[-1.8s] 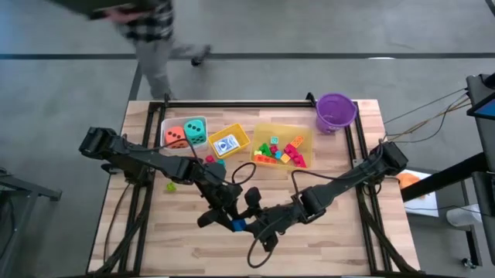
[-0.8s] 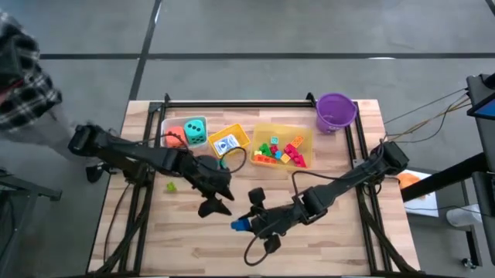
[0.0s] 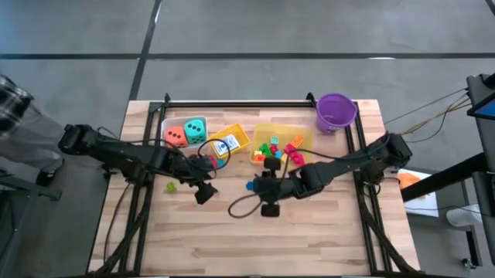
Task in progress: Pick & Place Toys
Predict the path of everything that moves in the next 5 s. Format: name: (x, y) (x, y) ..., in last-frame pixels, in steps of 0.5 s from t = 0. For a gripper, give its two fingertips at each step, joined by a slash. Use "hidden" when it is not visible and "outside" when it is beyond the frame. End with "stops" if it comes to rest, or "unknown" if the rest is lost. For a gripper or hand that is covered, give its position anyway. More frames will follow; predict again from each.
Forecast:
blue toy block: (253, 185) hidden hidden hidden hidden hidden hidden hidden (287, 141) stops
robot's left gripper: (211, 178)/(217, 191) (202, 176)/(210, 187) (198, 171)/(207, 181) stops
robot's right gripper: (254, 190)/(255, 183) (267, 167)/(268, 160) (280, 152)/(282, 146) (280, 149)/(282, 144) (284, 147)/(286, 143) (287, 146)/(289, 141) (285, 147)/(289, 138) (282, 145)/(286, 135) (276, 140)/(281, 131) (274, 140)/(279, 130) (273, 140)/(277, 129)

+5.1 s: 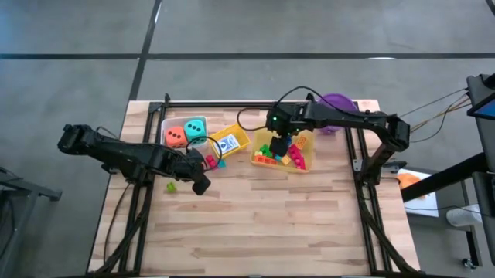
robot's right gripper: (273, 141)/(276, 130) (274, 145)/(277, 133) (272, 144)/(276, 133) (270, 143)/(274, 133) (270, 143)/(274, 133) (268, 142)/(273, 132) (268, 142)/(273, 132) (268, 142)/(273, 132) (268, 142)/(273, 132) (267, 142)/(272, 131) (263, 139)/(268, 129)

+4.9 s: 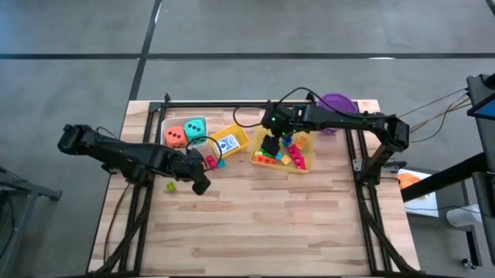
pale yellow toy block: hidden hidden hidden hidden hidden hidden (223, 154) (226, 155) (233, 157) (241, 160) (248, 160)
robot's left gripper: (197, 169)/(207, 179) (201, 164)/(212, 174) (192, 174)/(202, 183) (178, 171)/(190, 179) (182, 171)/(193, 178) (186, 173)/(190, 176) (211, 168)/(214, 171) (230, 155)/(229, 160) (237, 157)/(235, 162) (247, 162)/(245, 168) (247, 159)/(245, 164)
robot's right gripper: (264, 140)/(269, 130) (260, 141)/(264, 131) (261, 148)/(263, 137) (258, 153)/(260, 141) (258, 153)/(260, 141) (258, 155)/(259, 143) (252, 168)/(251, 154) (238, 165)/(242, 150) (233, 167)/(237, 153) (233, 165)/(236, 150) (234, 161)/(236, 154)

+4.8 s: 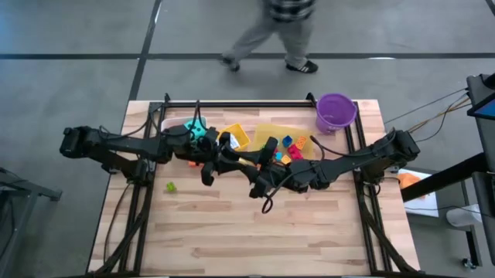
pale yellow toy block: (245, 161) (251, 157) (257, 153) (261, 151) hidden hidden hidden hidden hidden hidden hidden
robot's left gripper: (247, 160)/(245, 166) (248, 158)/(244, 168) (228, 153)/(230, 167) (190, 159)/(202, 170) (176, 163)/(190, 175) (173, 166)/(186, 179) (169, 177)/(181, 191) (168, 181)/(181, 193) (166, 183)/(178, 196) stops
robot's right gripper: (234, 161)/(236, 154) (234, 161)/(236, 154) (242, 155)/(244, 147) (266, 146)/(268, 140) (281, 153)/(284, 149) (284, 161)/(285, 156) (284, 163)/(284, 158) (284, 166)/(283, 160) (284, 167)/(284, 162) (284, 169)/(283, 164) (285, 172)/(285, 162)

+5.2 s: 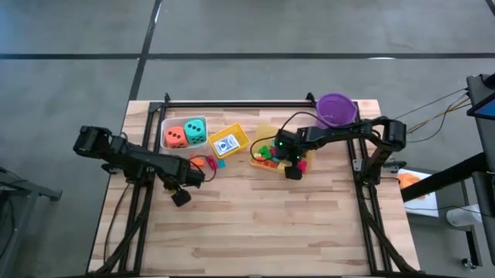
lime green toy block: (172, 188) hidden hidden hidden (224, 178) (238, 172) (246, 175) (247, 177) (255, 169) (265, 160) (273, 152)
robot's left gripper: (168, 184)/(175, 197) (169, 186)/(175, 195) (169, 188)/(172, 193) (177, 187)/(180, 192) (226, 179)/(227, 184) (242, 172)/(241, 178) (251, 176)/(249, 182) (253, 176)/(251, 182) (254, 172)/(250, 184) (246, 170)/(244, 185) (217, 153)/(226, 167)
robot's right gripper: (285, 173)/(285, 160) (284, 171)/(284, 157) (282, 171)/(282, 157) (279, 170)/(278, 155) (260, 171)/(260, 152) (250, 179)/(254, 159) (243, 187)/(244, 168) (243, 182)/(243, 172) (244, 180)/(244, 172) (250, 176)/(250, 168) (275, 152)/(277, 146)

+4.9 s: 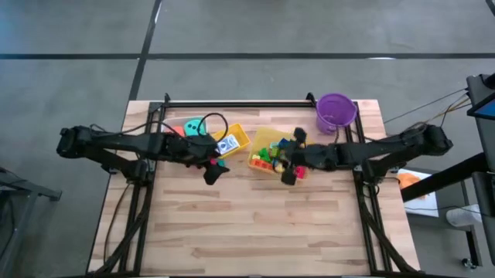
robot's left gripper: (222, 156)/(229, 170) (212, 150)/(222, 163) (212, 149)/(222, 162) (211, 149)/(221, 163) (211, 149)/(221, 163) (211, 149)/(221, 163) (211, 150)/(221, 163) (205, 153)/(217, 166) (198, 158)/(207, 173) (196, 157)/(200, 175) (201, 156)/(199, 173)
robot's right gripper: (269, 157)/(270, 150) (287, 149)/(291, 144) (286, 158)/(288, 154) (281, 159)/(283, 154) (282, 161)/(284, 156) (282, 162)/(284, 155) (282, 162)/(284, 155) (281, 165)/(283, 158) (282, 165)/(284, 157) (282, 171)/(284, 163) (282, 176)/(284, 168)

